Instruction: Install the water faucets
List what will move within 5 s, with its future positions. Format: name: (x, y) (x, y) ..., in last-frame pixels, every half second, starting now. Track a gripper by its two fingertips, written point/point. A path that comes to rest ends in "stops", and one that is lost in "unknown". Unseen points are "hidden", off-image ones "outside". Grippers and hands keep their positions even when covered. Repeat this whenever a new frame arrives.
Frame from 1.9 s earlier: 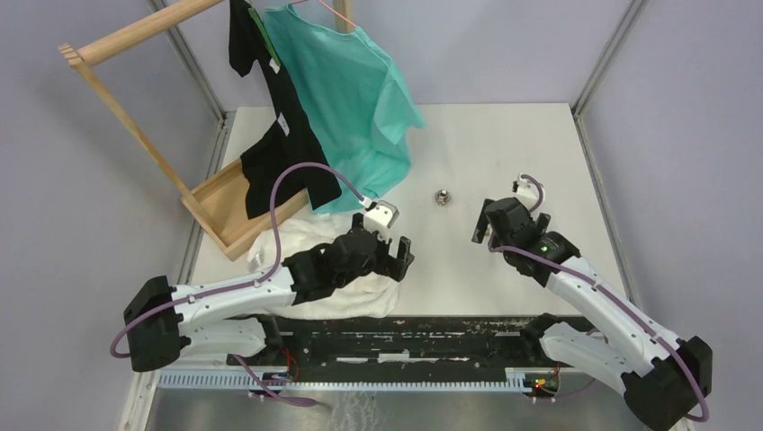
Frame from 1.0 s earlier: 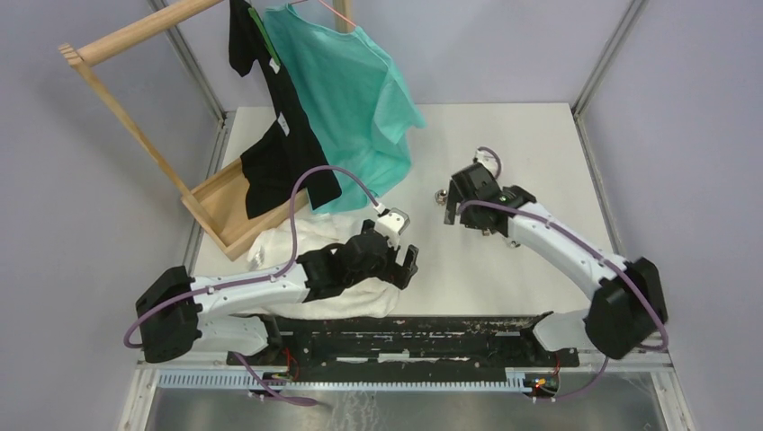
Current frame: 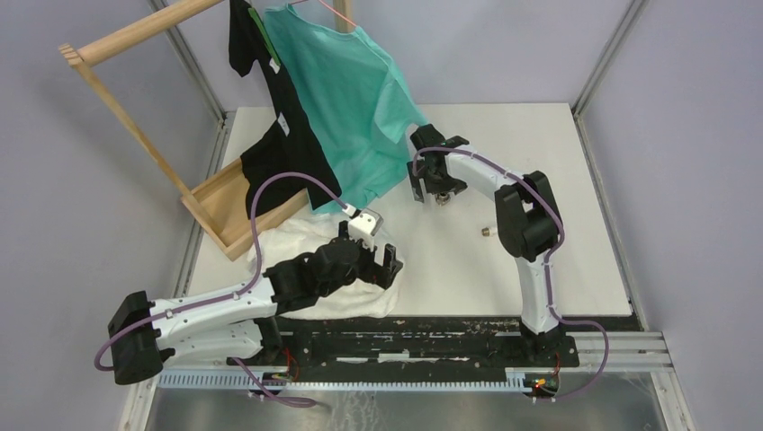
small metal pipe fitting: (442, 198) (442, 198) (453, 224) stops
robot's right gripper: (426, 199)/(457, 192) (434, 199)/(447, 197) (449, 221)/(463, 221) (442, 228)/(472, 230) (469, 200)/(503, 207) (495, 221)/(526, 233) (496, 221)/(529, 228) (459, 220)/(488, 225) (445, 228)/(476, 229) (447, 231)/(466, 231) (447, 228)/(461, 230)

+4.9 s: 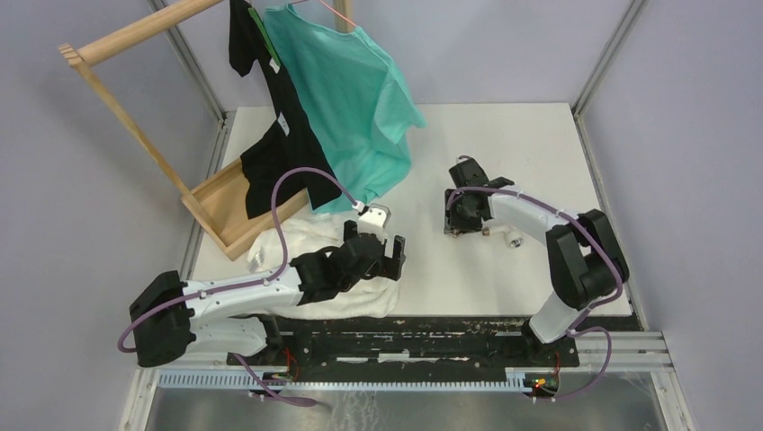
small metal pipe fitting: (455, 231) (442, 201) (436, 190) (420, 194) (410, 203) (407, 206) (406, 207) (404, 209) (406, 206) (413, 215) (412, 221)
robot's left gripper: (371, 245)/(403, 255) (367, 220)/(396, 228) (390, 214)/(410, 229) (404, 209)/(418, 233) (398, 202)/(412, 223) (396, 195)/(408, 214) (403, 204)/(405, 206) (401, 205)/(403, 207) (396, 206)/(399, 206) (416, 217)/(420, 217) (408, 220)/(411, 221)
robot's right gripper: (448, 230)/(462, 231) (440, 195)/(446, 202) (436, 176)/(432, 186) (422, 184)/(417, 196) (408, 194)/(404, 206) (404, 198)/(400, 210) (404, 199)/(400, 210) (405, 195)/(399, 215) (445, 202)/(471, 214) (507, 232)/(542, 242) (495, 232)/(529, 240)

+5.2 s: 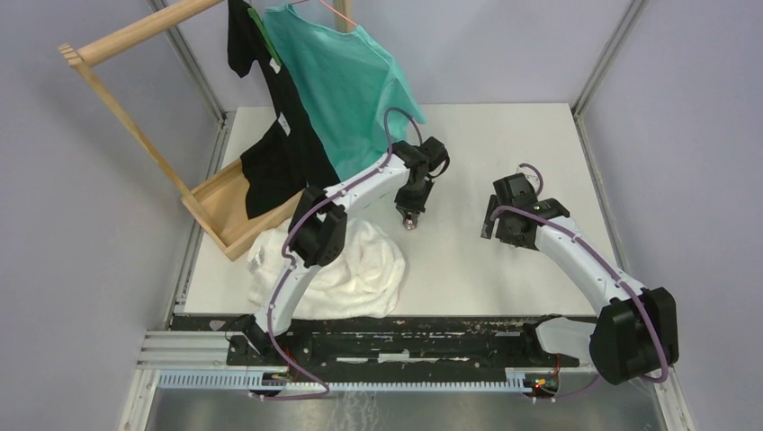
white plastic faucet: hidden hidden (503, 235) (503, 235) (499, 232) (492, 228) (489, 228) (482, 225) (475, 222) (474, 214) (471, 203)
robot's left gripper: (408, 218)/(412, 220) (398, 211)/(421, 219) (386, 192)/(412, 200) (356, 218)/(385, 224) (368, 213)/(396, 220) (372, 214)/(400, 221) (378, 219)/(405, 226) (381, 224)/(407, 231) (386, 226)/(411, 233) (382, 227)/(409, 234) (387, 192)/(414, 198)
robot's right gripper: (493, 235)/(527, 244) (491, 236)/(526, 244) (501, 229)/(536, 241) (508, 228)/(539, 245) (486, 230)/(515, 243) (481, 237)/(510, 246) (483, 234)/(511, 242) (465, 233)/(493, 238) (472, 235)/(497, 242) (473, 232)/(483, 235) (473, 207)/(486, 210)

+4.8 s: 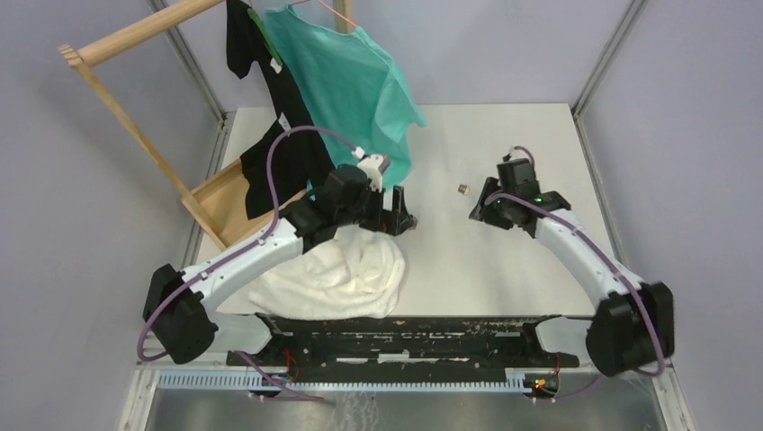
white plastic faucet: (476, 200) (462, 209) (459, 212) (457, 213) (448, 214) (431, 211) (419, 225) (416, 231) stops
robot's left gripper: (382, 214)/(411, 221) (409, 193)/(429, 196) (431, 206)/(449, 207) (438, 206)/(455, 207) (447, 211)/(452, 211) (422, 204)/(427, 205) (405, 216)/(408, 220) stops
robot's right gripper: (474, 216)/(487, 220) (458, 226)/(469, 226) (453, 231)/(464, 230) (451, 233)/(462, 232) (449, 236)/(460, 234) (442, 232)/(464, 226) (432, 211)/(447, 202) (426, 210)/(429, 205) (422, 222)/(416, 216) (411, 230)/(408, 227) (411, 230)/(406, 224)

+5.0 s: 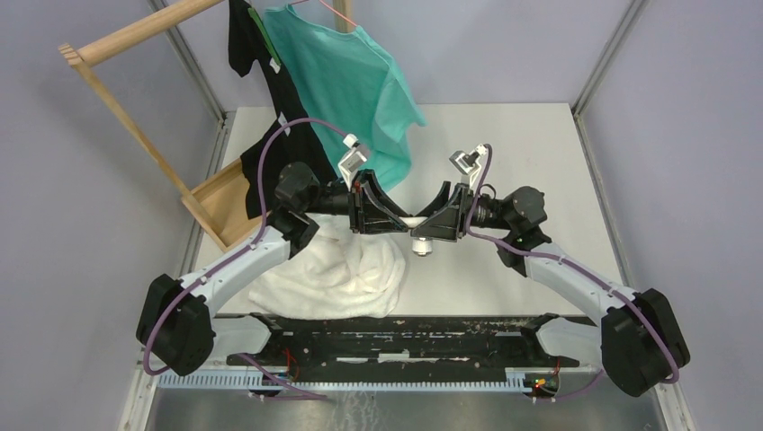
small metal pipe fitting: hidden (409, 221) (409, 221) (409, 221) (409, 221) (409, 221) (409, 221) (408, 210) (404, 158) (421, 157) (424, 161)
white plastic faucet: (418, 231) (418, 233) (417, 232) (439, 231) (496, 237) (508, 240) (504, 240) (489, 230) (478, 205) (471, 189) (470, 188)
robot's left gripper: (410, 219)/(409, 225) (410, 221)/(408, 227) (409, 220)/(408, 225) (404, 196)/(419, 205) (399, 206)/(430, 212) (398, 216)/(424, 224) (403, 223)/(418, 228) (409, 214)/(422, 217) (404, 171)/(411, 169) (431, 160)/(431, 152) (431, 162)/(429, 153)
robot's right gripper: (411, 230)/(406, 224) (409, 227)/(406, 224) (407, 226)/(406, 224) (434, 223)/(440, 223) (503, 225)/(512, 227) (506, 230)/(516, 232) (502, 231)/(512, 232) (482, 220)/(491, 219) (470, 199)/(478, 193) (466, 178)/(474, 170) (465, 187)/(473, 177)

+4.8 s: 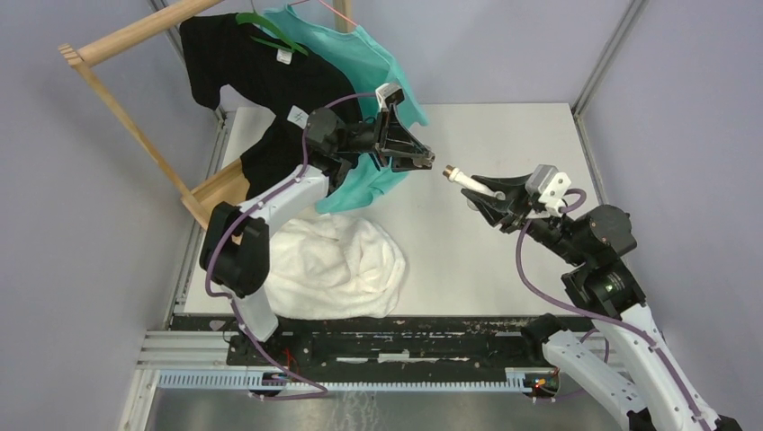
small metal pipe fitting: (423, 160) (426, 164) (435, 169) (436, 170) (437, 171) (436, 169) (433, 165) (428, 157) (426, 150) stops
white plastic faucet: (470, 188) (472, 187) (470, 187) (470, 187) (471, 188) (468, 186) (462, 182) (449, 182) (435, 182) stops
robot's left gripper: (432, 162)/(430, 153) (434, 167)/(432, 156) (445, 172)/(444, 162) (449, 174)/(448, 164) (447, 175)/(447, 166) (447, 174)/(446, 164) (442, 169)/(442, 160) (438, 160)/(437, 152) (436, 155)/(436, 149) (434, 152)/(434, 149) (435, 148)/(437, 145)
robot's right gripper: (464, 185)/(471, 175) (466, 187)/(473, 177) (464, 187)/(471, 177) (466, 189)/(473, 178) (462, 187)/(469, 177) (460, 185)/(468, 175) (453, 181)/(460, 172) (442, 176)/(448, 170) (429, 180)/(433, 177) (419, 181)/(421, 180) (431, 177)/(435, 175)

